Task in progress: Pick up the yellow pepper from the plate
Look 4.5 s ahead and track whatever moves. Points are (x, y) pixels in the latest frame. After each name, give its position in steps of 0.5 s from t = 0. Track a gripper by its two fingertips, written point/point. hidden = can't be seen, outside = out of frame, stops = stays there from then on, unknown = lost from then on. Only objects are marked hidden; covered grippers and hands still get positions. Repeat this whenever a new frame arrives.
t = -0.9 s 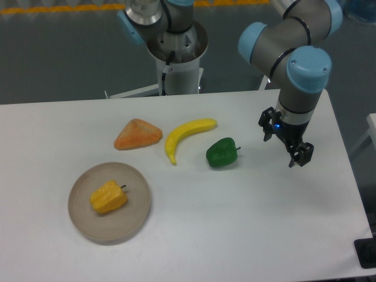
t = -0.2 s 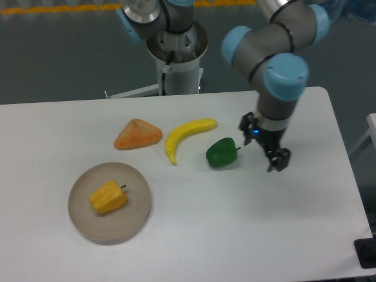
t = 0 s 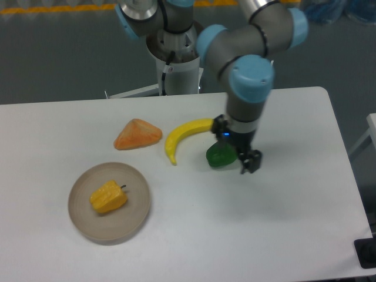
yellow bell pepper: (109, 197) (109, 197) (109, 197) (109, 197) (109, 197) (107, 198) (139, 185) (181, 168) (225, 152) (261, 140)
gripper: (244, 170)/(221, 146) (182, 175)/(159, 152) (142, 194)/(120, 172) (119, 199)/(100, 176) (118, 203)/(98, 180) (111, 200)/(104, 192) (105, 198)/(103, 196) (167, 173)/(164, 171) (238, 147)/(236, 145) (269, 137)/(267, 135)

